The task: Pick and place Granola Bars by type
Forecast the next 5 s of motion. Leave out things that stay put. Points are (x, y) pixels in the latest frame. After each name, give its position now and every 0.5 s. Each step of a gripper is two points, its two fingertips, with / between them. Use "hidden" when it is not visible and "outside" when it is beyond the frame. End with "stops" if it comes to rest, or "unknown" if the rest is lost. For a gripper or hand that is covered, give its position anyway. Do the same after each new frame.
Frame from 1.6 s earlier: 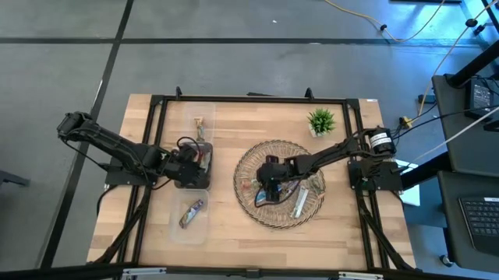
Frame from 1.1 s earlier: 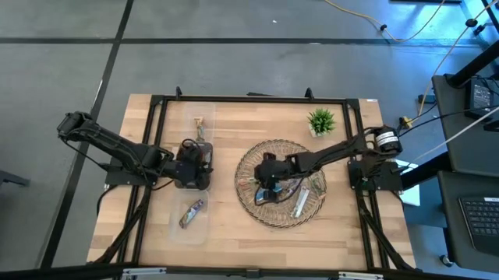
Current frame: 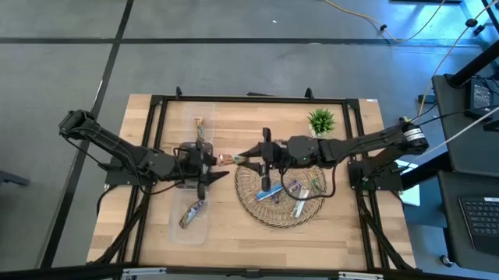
pink and green granola bar: (232, 160) (229, 162) (225, 164) (225, 163) (225, 162) (222, 162) (211, 162) (201, 162) (200, 162) stops
robot's left gripper: (228, 163)/(229, 172) (228, 161)/(230, 174) (228, 156)/(229, 169) (227, 156)/(229, 165) (228, 157)/(228, 163) (225, 156)/(227, 162) (206, 157)/(209, 160) (200, 160)/(204, 162) stops
robot's right gripper: (237, 163)/(238, 156) (236, 165)/(236, 158) (231, 167)/(232, 160) (230, 167)/(230, 161) (231, 175)/(232, 164) (243, 181)/(243, 166) (259, 183)/(260, 170) (265, 186)/(265, 173) (269, 195)/(267, 182) stops

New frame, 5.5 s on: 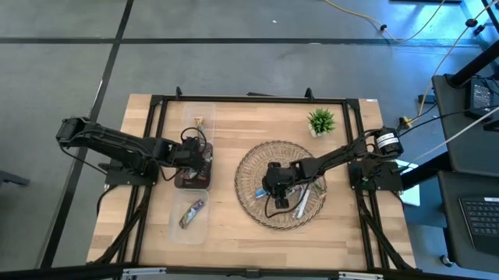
blue granola bar: (267, 190) (264, 190) (246, 167) (241, 158) (241, 160) (242, 167) (242, 170) (241, 172) stops
robot's left gripper: (199, 160)/(206, 163) (214, 152)/(218, 158) (223, 157)/(224, 165) (236, 166)/(236, 176) stops
robot's right gripper: (267, 195)/(266, 188) (262, 193)/(261, 189) (246, 169)/(246, 163) (238, 157)/(239, 150) (239, 173)/(240, 166) (240, 173)/(240, 166) (240, 173)/(240, 166) (237, 175)/(238, 168) stops

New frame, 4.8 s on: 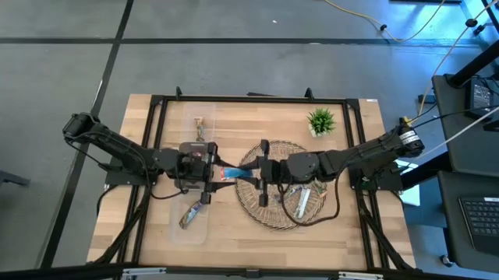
blue granola bar: (237, 173) (238, 173) (238, 172) (239, 170) (238, 169) (236, 164) (222, 158) (209, 164) (206, 165) (203, 166) (201, 167)
robot's left gripper: (239, 169)/(238, 182) (238, 165)/(237, 179) (238, 167)/(236, 181) (237, 164)/(236, 177) (237, 166)/(237, 172) (237, 157)/(238, 163) (221, 150)/(223, 153) (210, 157)/(212, 159) (200, 156)/(203, 158) stops
robot's right gripper: (234, 174)/(234, 167) (236, 176)/(236, 170) (236, 174)/(237, 167) (236, 173)/(237, 167) (236, 176)/(237, 169) (248, 182)/(249, 166) (263, 180)/(266, 165) (264, 178)/(267, 163) (263, 161)/(268, 147) (264, 165)/(268, 151) (277, 188)/(275, 174)

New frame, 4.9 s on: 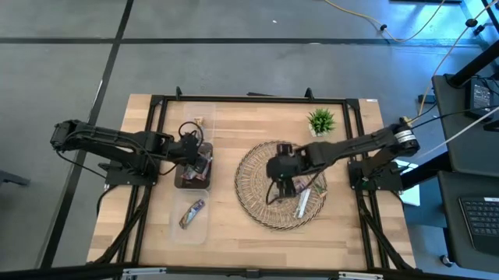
purple and blue granola bar: (290, 191) (290, 191) (290, 191) (277, 182) (261, 172) (246, 163) (236, 162) (229, 166) stops
robot's left gripper: (200, 159)/(203, 161) (199, 157)/(205, 161) (199, 158)/(205, 161) (206, 152)/(212, 156) (224, 153)/(226, 161) (228, 166)/(227, 176) (238, 169)/(237, 179) (238, 167)/(237, 178) (237, 165)/(237, 176) stops
robot's right gripper: (275, 181)/(275, 167) (284, 198)/(280, 186) (286, 199)/(281, 189) (284, 196)/(282, 192) (276, 194)/(275, 190) (247, 162)/(247, 156) (231, 166)/(231, 159) (228, 170)/(227, 164) stops

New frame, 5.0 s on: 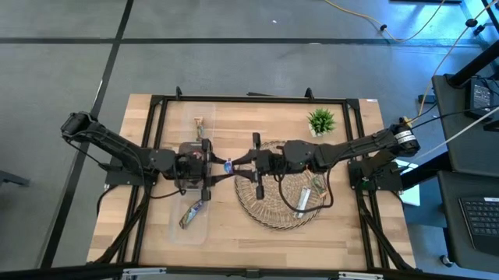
purple and blue granola bar: (228, 166) (228, 171) (232, 170) (215, 198) (201, 205) (197, 201) (198, 202) (199, 212) (199, 220) stops
robot's left gripper: (235, 164)/(236, 174) (236, 167)/(236, 172) (235, 168)/(236, 173) (216, 204)/(216, 207) (190, 210)/(191, 213) (189, 208)/(191, 210) (190, 210)/(192, 211) (190, 209)/(194, 213) (190, 209)/(195, 214) (197, 201)/(202, 206) (204, 200)/(207, 205)
robot's right gripper: (227, 170)/(227, 164) (229, 178)/(228, 171) (247, 182)/(246, 165) (283, 174)/(289, 161) (280, 168)/(287, 156) (279, 168)/(286, 156) (298, 163)/(309, 154) (311, 175)/(320, 166) (307, 178)/(316, 170) (311, 179)/(317, 175) (303, 177)/(306, 174)

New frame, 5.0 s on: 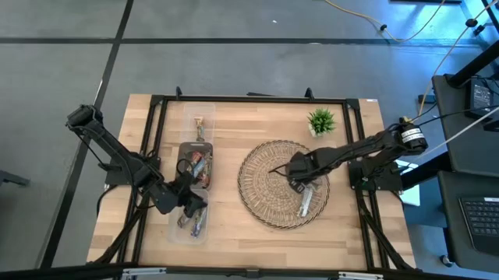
green and silver granola bar: (316, 181) (272, 170) (237, 162) (233, 167) (230, 170) (229, 169) (230, 169) (228, 165) (225, 158) (214, 140) (202, 121)
robot's left gripper: (204, 200)/(207, 205) (218, 178)/(221, 185) (236, 174)/(237, 184) (241, 169)/(242, 179) (241, 171)/(241, 182) (241, 172)/(241, 183) (239, 172)/(240, 180) (238, 172)/(238, 177) (237, 168)/(237, 172) (218, 139)/(220, 141) (201, 124)/(204, 125)
robot's right gripper: (303, 177)/(306, 174) (247, 156)/(249, 151) (235, 166)/(235, 158) (232, 167)/(232, 160) (228, 171)/(227, 164) (228, 171)/(228, 165) (229, 173)/(229, 167) (230, 174)/(230, 167) (236, 179)/(235, 163) (261, 175)/(265, 161) (276, 177)/(285, 166)

